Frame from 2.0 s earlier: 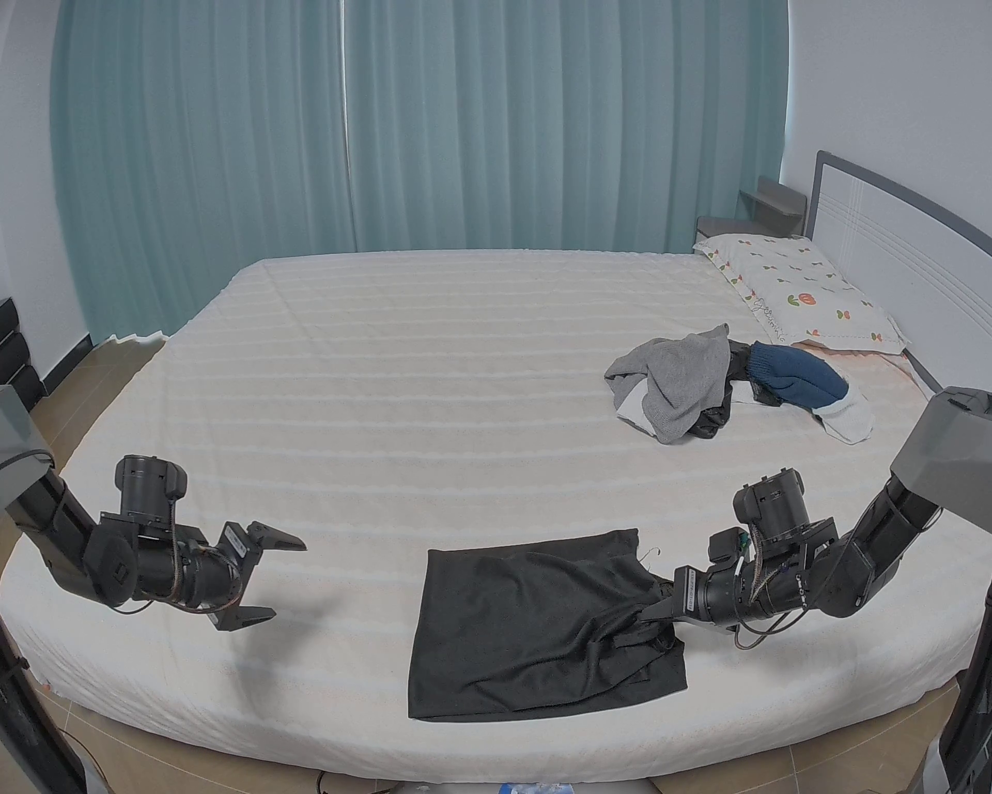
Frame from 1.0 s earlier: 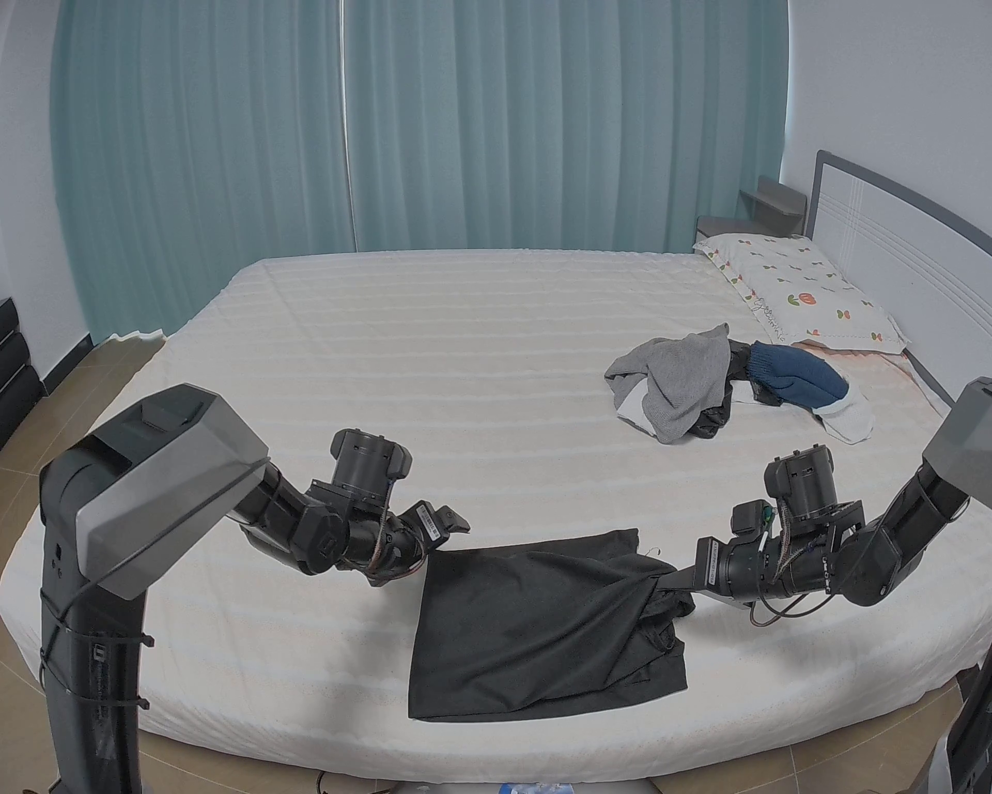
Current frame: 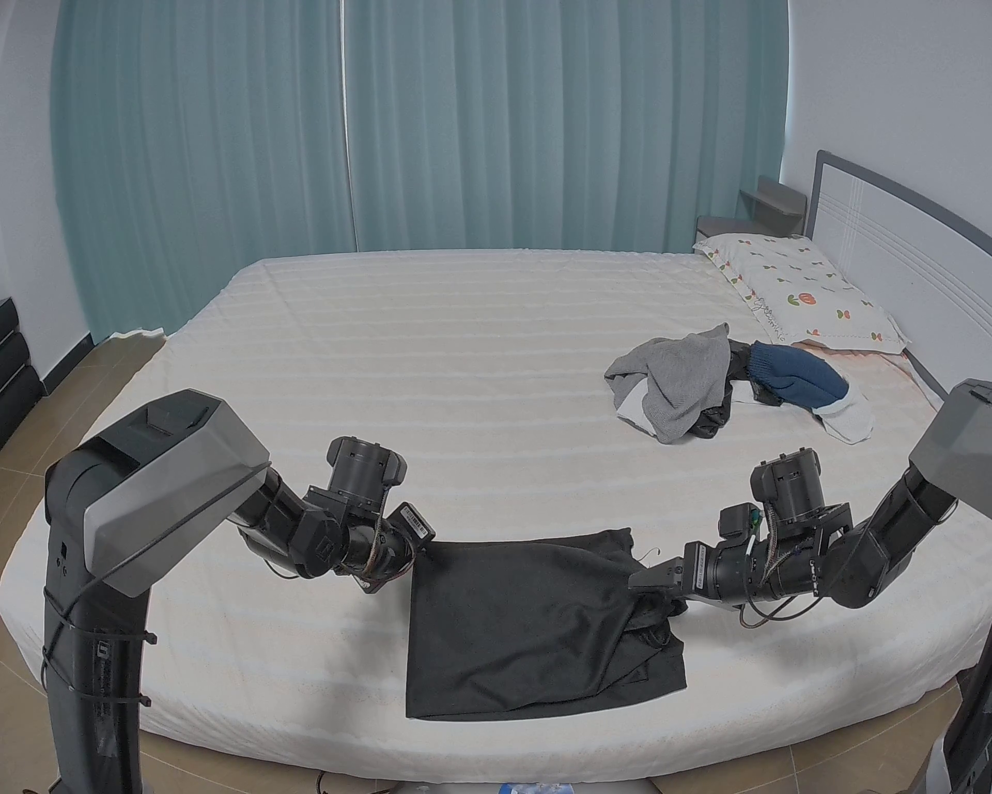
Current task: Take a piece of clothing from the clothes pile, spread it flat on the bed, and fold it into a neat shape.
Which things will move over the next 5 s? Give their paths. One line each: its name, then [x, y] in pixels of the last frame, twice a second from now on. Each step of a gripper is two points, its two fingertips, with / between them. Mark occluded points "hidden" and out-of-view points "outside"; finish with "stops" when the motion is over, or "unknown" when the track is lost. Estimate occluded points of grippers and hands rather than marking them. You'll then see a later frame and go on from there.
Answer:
robot's right gripper: [629, 569]/[671, 585] [610, 543]/[657, 578] [620, 574]/[625, 577] [639, 552]/[642, 554] [607, 510]/[651, 533] [609, 534]/[652, 566] [594, 551]/[638, 585] [592, 510]/[628, 557] [619, 471]/[652, 518] [612, 519]/[647, 565] [599, 538]/[638, 580]

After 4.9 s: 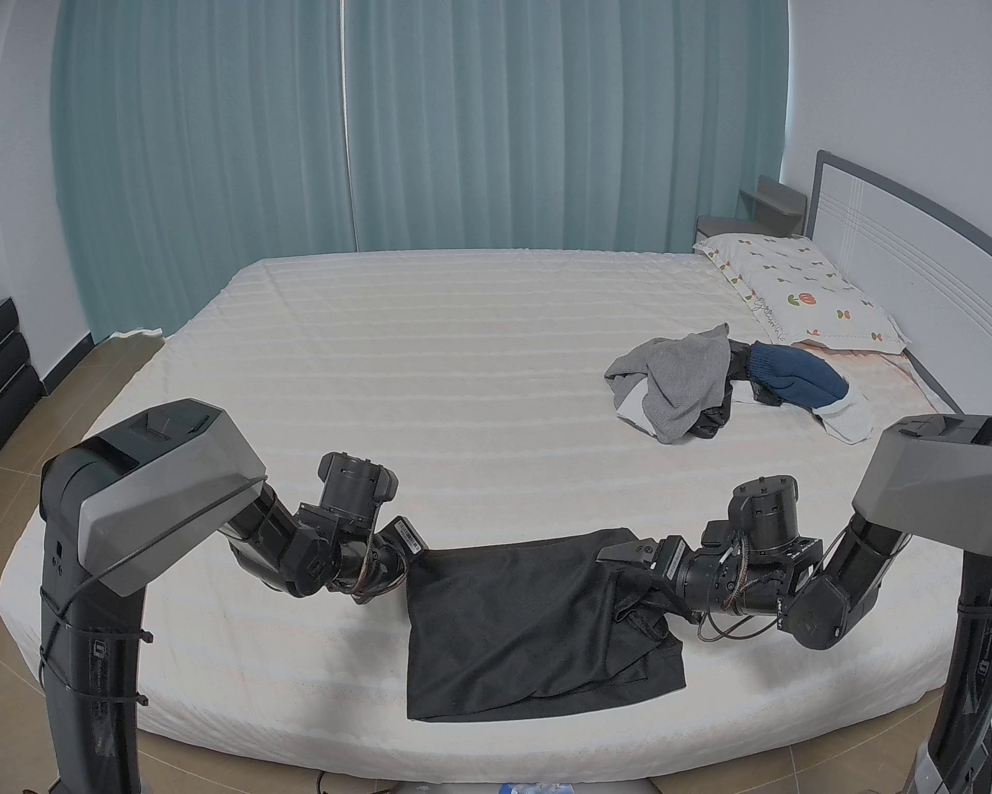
robot's right gripper: [603, 546]/[642, 588] [580, 497]/[612, 546] [597, 476]/[632, 519] [613, 463]/[656, 493] [624, 499]/[660, 525] [645, 571]/[678, 580] [631, 612]/[665, 612] [630, 601]/[664, 602] [647, 607]/[652, 607] [667, 616]/[669, 616] [640, 615]/[676, 613]

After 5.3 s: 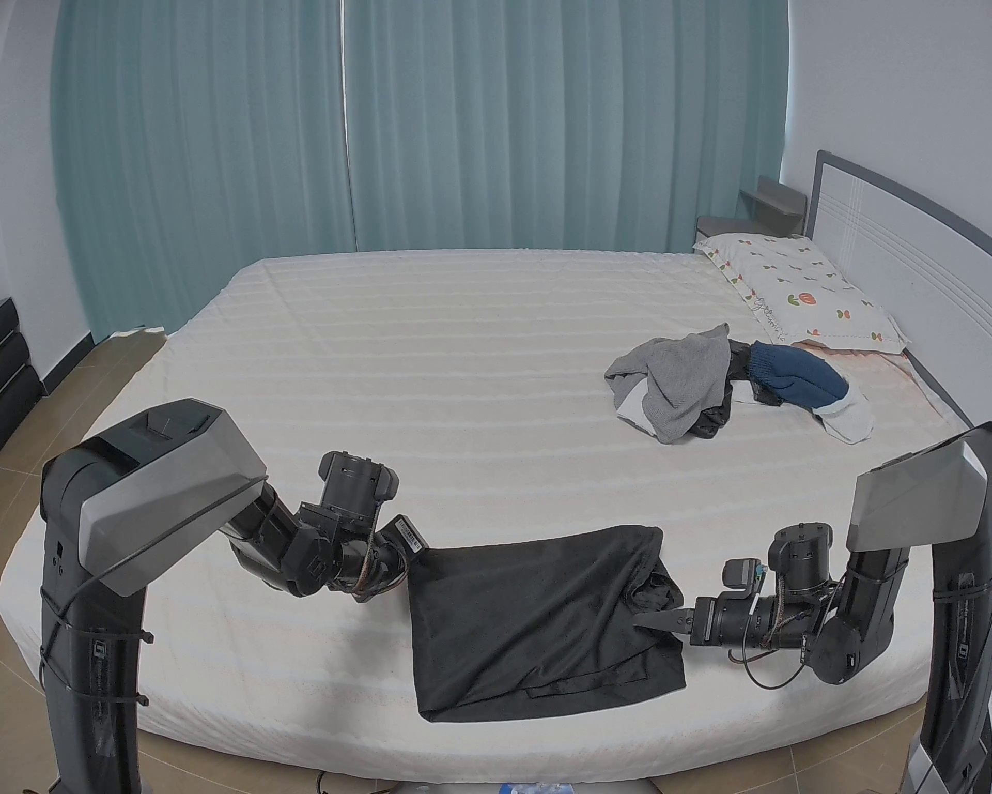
black garment: [543, 623] [544, 623] [546, 625] [549, 626] [550, 627] [550, 627] [549, 625] [542, 617] [539, 617] [538, 606] [537, 596]
robot's left gripper: [408, 562]/[411, 559] [407, 561]/[410, 559] [407, 561]/[410, 559] [407, 561]/[411, 558] [407, 562]/[411, 559] [407, 563]/[410, 560] [406, 556]/[409, 553] [396, 551]/[399, 548] [391, 562]/[411, 545] [368, 580]/[417, 533] [359, 602]/[405, 548]
robot's right gripper: [641, 611]/[657, 613] [668, 617]/[670, 618] [690, 632]/[692, 632] [699, 665]/[707, 664] [680, 587]/[716, 599] [639, 531]/[677, 557] [658, 528]/[660, 530] [662, 509]/[663, 511] [639, 506]/[669, 533] [652, 569]/[687, 590] [651, 626]/[694, 636]

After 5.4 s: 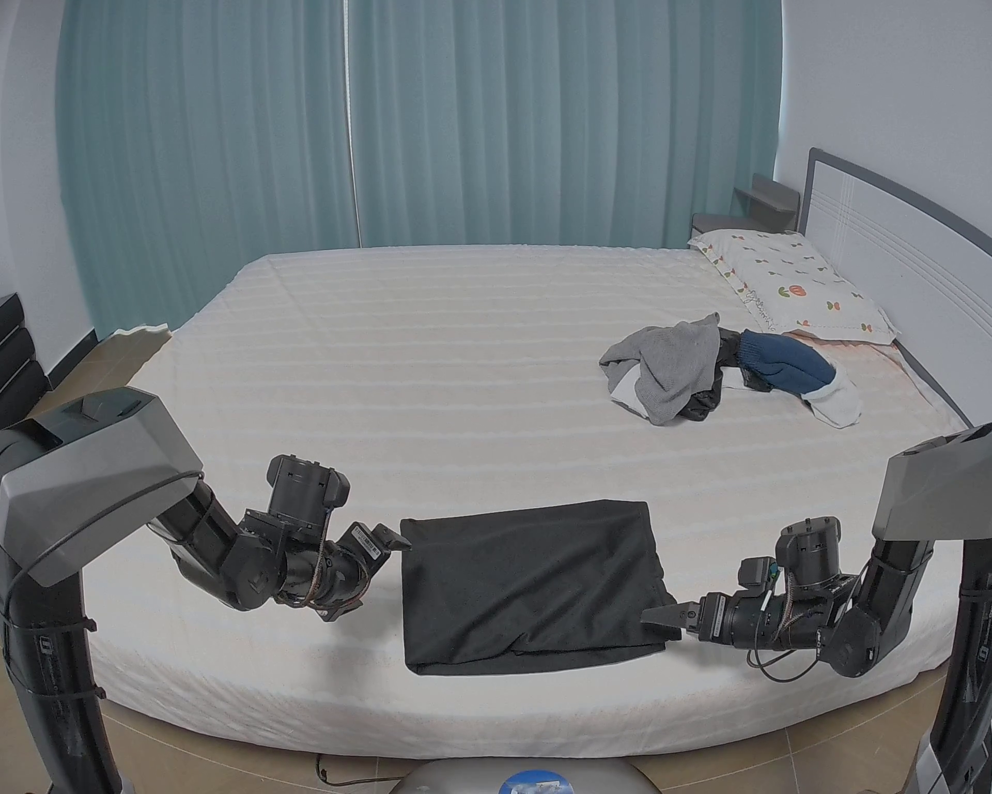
black garment: [536, 588] [537, 586] [539, 585] [543, 585] [544, 585] [543, 586] [543, 586] [540, 587] [539, 588] [540, 593] [541, 621]
robot's left gripper: [360, 600]/[406, 547] [360, 600]/[407, 547] [360, 600]/[407, 548] [364, 612]/[415, 562] [399, 656]/[463, 620] [401, 650]/[467, 619] [426, 645]/[437, 640] [417, 654]/[422, 652] [398, 660]/[437, 645] [370, 621]/[431, 582] [378, 588]/[434, 544]
robot's right gripper: [644, 604]/[688, 616] [661, 609]/[668, 611] [677, 613]/[680, 614] [688, 622]/[690, 623] [686, 621]/[688, 622] [684, 620]/[686, 621] [683, 621]/[685, 621] [682, 624]/[684, 624] [668, 632]/[693, 635] [669, 575]/[710, 593] [663, 544]/[701, 569]

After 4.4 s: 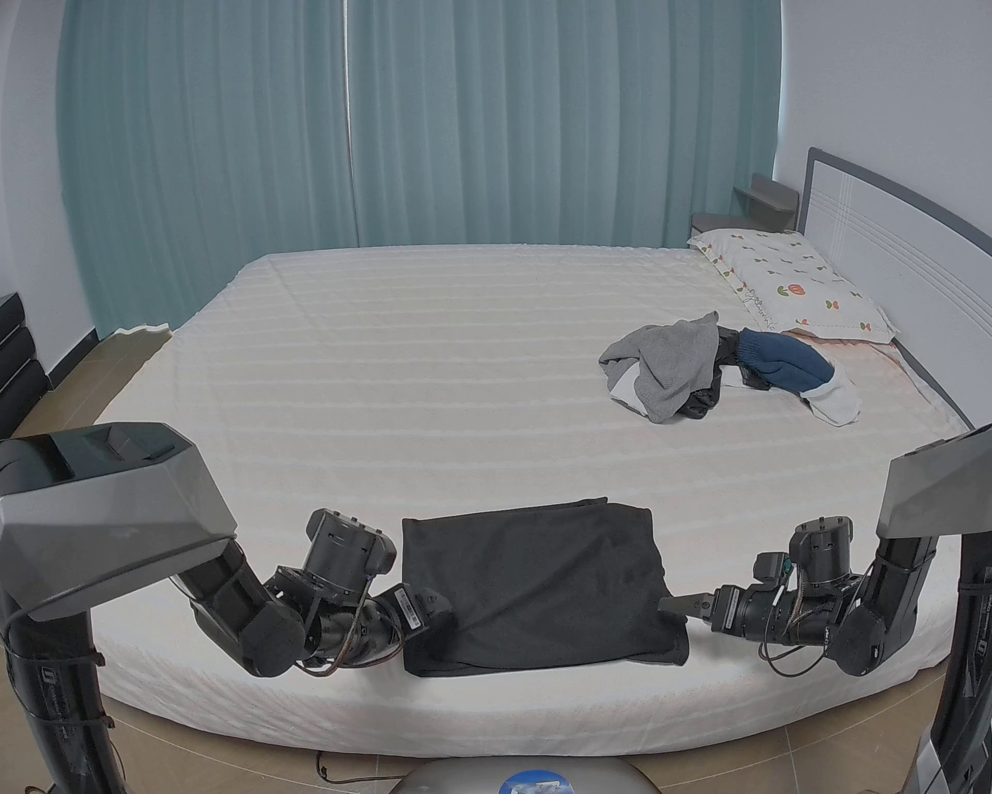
black garment: [539, 588] [540, 615] [541, 636] stops
robot's left gripper: [377, 634]/[440, 598] [373, 593]/[430, 550] [385, 588]/[438, 545] [407, 576]/[416, 569] [406, 575]/[409, 573] [405, 576]/[408, 573] [405, 576]/[408, 574] [382, 593]/[429, 555] [380, 614]/[436, 577] [397, 632]/[460, 611] [418, 626]/[423, 624]
robot's right gripper: [666, 589]/[708, 604] [666, 547]/[705, 571] [651, 526]/[686, 559] [632, 533]/[669, 565] [651, 540]/[653, 542] [659, 534]/[661, 536] [658, 528]/[660, 530] [640, 517]/[671, 548] [651, 515]/[680, 557] stops

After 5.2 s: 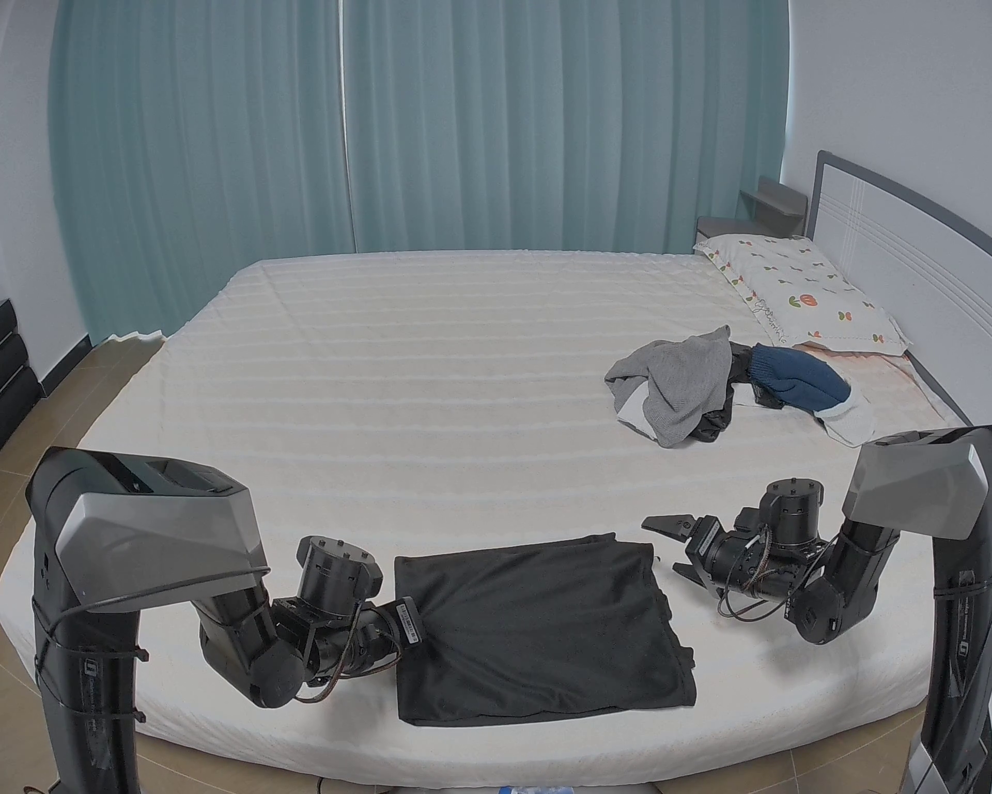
black garment: [539, 633] [539, 633] [538, 634] [535, 637] [535, 634] [530, 613] [526, 610] [522, 613] [524, 616] [520, 623] [519, 625]
robot's left gripper: [412, 622]/[416, 620] [409, 619]/[414, 617] [402, 615]/[407, 614] [399, 616]/[404, 614] [402, 619]/[406, 618] [398, 610]/[403, 608] [393, 600]/[397, 598] [388, 594]/[392, 592] [390, 600]/[394, 597] [364, 614]/[424, 586] [361, 602]/[419, 568]
robot's right gripper: [650, 514]/[678, 557] [662, 509]/[689, 553] [660, 515]/[688, 559] [650, 526]/[680, 569] [648, 527]/[678, 570] stops

